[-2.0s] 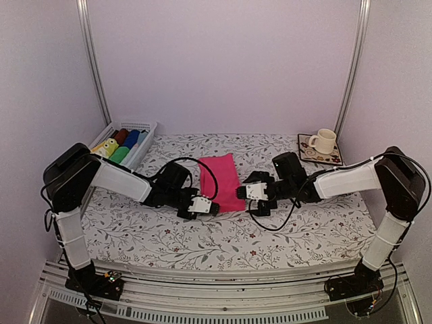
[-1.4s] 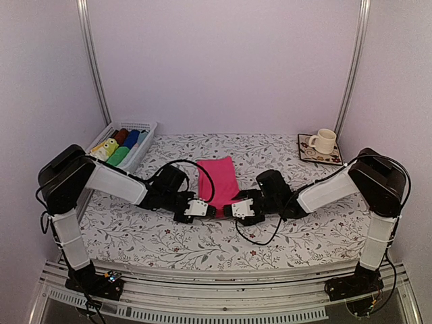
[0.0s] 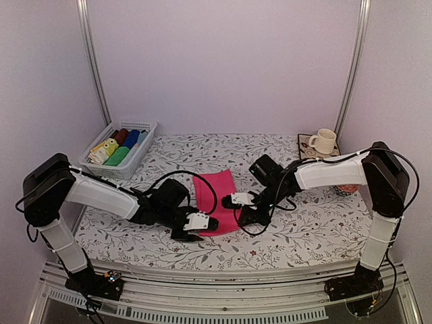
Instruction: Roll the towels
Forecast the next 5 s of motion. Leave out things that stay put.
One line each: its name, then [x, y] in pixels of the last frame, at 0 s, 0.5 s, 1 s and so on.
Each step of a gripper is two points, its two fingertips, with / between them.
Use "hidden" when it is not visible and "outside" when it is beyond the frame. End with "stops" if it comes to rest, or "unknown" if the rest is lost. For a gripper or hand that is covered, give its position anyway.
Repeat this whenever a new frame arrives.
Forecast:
robot's left gripper: [205, 224]/[202, 240] [209, 212]/[206, 240] [217, 214]/[216, 234] [214, 223]/[213, 234] [212, 224]/[212, 232] [210, 222]/[211, 231] [201, 216]/[203, 234] [214, 214]/[213, 232] [214, 218]/[212, 229] [213, 223]/[213, 224] [213, 222]/[212, 223]
robot's right gripper: [240, 224]/[240, 223] [236, 214]/[236, 213] [240, 214]/[240, 214] [241, 214]/[241, 213] [241, 213]/[241, 213] [240, 213]/[240, 212] [240, 213]/[241, 211] [240, 212]/[241, 211] [240, 212]/[241, 210] [239, 213]/[242, 206] [251, 209]/[252, 192]

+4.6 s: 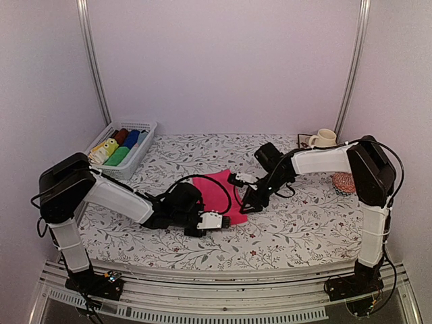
pink towel: [219, 198] [218, 198] [218, 197] [217, 196] [217, 196] [221, 199] [226, 202] [227, 204] stops
robot's left gripper: [213, 222]/[213, 223] [212, 220]/[212, 221] [210, 214]/[210, 215] [210, 215]/[210, 215] [209, 214]/[209, 214] [209, 213]/[209, 214] [218, 223]/[217, 226] [210, 215]/[211, 229] [207, 204]/[209, 225] [216, 211]/[215, 231] [215, 214]/[215, 224]
robot's right gripper: [242, 211]/[245, 202] [255, 216]/[254, 194] [243, 220]/[238, 197] [238, 216]/[235, 202] [237, 214]/[235, 204] [238, 214]/[238, 212] [245, 221]/[245, 219] [245, 225]/[245, 224] [246, 224]/[246, 223] stops

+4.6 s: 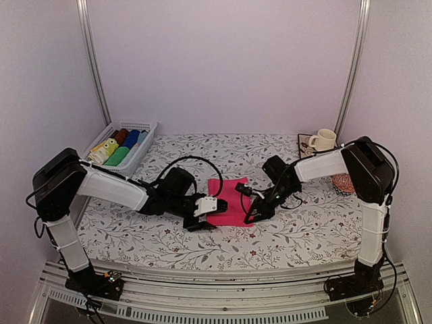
robot's left gripper: [216, 210]/[215, 228] [216, 216]/[215, 224] [216, 213]/[215, 229] [218, 221]/[218, 224] [217, 219]/[217, 221] [221, 217]/[221, 219] [219, 214]/[219, 215] [218, 213]/[219, 214] [216, 210]/[217, 214] [202, 202]/[207, 217] [204, 198]/[208, 220]
robot's right gripper: [247, 221]/[247, 220] [247, 221]/[247, 220] [247, 220]/[248, 219] [248, 218]/[249, 217] [252, 213]/[255, 206] [257, 220]/[257, 200] [248, 224]/[245, 204] [245, 217]/[244, 205] [243, 214]/[242, 211] stops

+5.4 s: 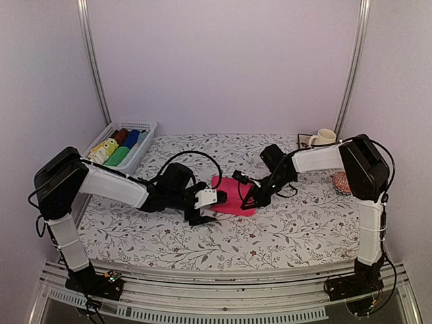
robot's left gripper: [214, 196]/[215, 220] [216, 191]/[217, 214] [221, 199]/[219, 218] [222, 205]/[221, 210] [224, 212]/[224, 213] [225, 209]/[225, 210] [226, 207]/[226, 208] [226, 207]/[226, 208] [209, 200]/[212, 219] [213, 200]/[214, 224] [222, 195]/[223, 216]
robot's right gripper: [243, 207]/[244, 206] [242, 208]/[242, 207] [242, 208]/[242, 207] [242, 207]/[242, 206] [246, 204]/[250, 193] [255, 211]/[257, 191] [245, 216]/[244, 196] [244, 207]/[243, 204] [241, 209]/[242, 206] stops

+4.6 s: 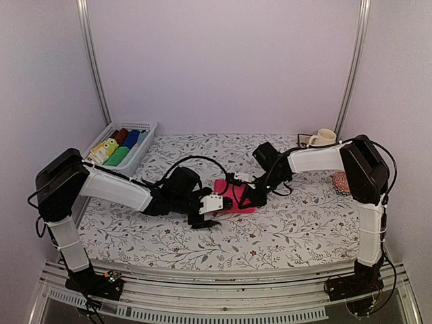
robot's left gripper: [218, 201]/[218, 223] [222, 198]/[222, 217] [224, 201]/[224, 212] [227, 206]/[227, 207] [233, 209]/[233, 210] [234, 207]/[234, 208] [234, 207]/[234, 208] [232, 204]/[232, 208] [214, 196]/[217, 212] [217, 189]/[219, 211] [228, 192]/[228, 210]
robot's right gripper: [240, 208]/[240, 206] [238, 207]/[239, 206] [238, 207]/[239, 205] [241, 207]/[244, 201] [258, 205]/[263, 190] [252, 216]/[253, 196] [249, 215]/[249, 196] [247, 205]/[247, 201] [247, 204]/[247, 201] [243, 201]/[243, 199] [243, 200]/[244, 198]

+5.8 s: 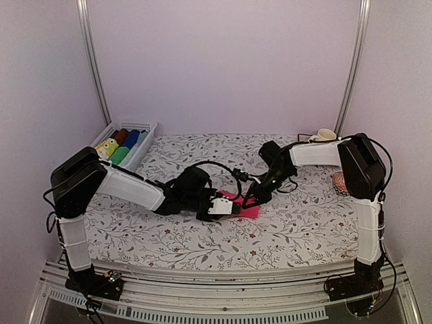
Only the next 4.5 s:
pink towel: [238, 205] [242, 206] [245, 208] [250, 205] [254, 198] [252, 194] [250, 192] [247, 191] [244, 189] [242, 188]
robot's left gripper: [228, 203]/[226, 214] [232, 212]/[231, 215] [237, 212]/[236, 214] [241, 209]/[242, 210] [249, 202]/[251, 203] [246, 196]/[247, 195] [238, 192]/[239, 192] [239, 193]/[240, 192] [237, 194]/[240, 193] [221, 183]/[232, 177]
robot's right gripper: [243, 207]/[243, 206] [245, 209]/[247, 204] [256, 199]/[263, 184] [277, 179]/[298, 169] [271, 188]/[289, 194] [262, 187]/[277, 199] [253, 184]/[266, 198] [243, 180]/[255, 193] [245, 185]/[248, 188] [242, 173]/[244, 176]

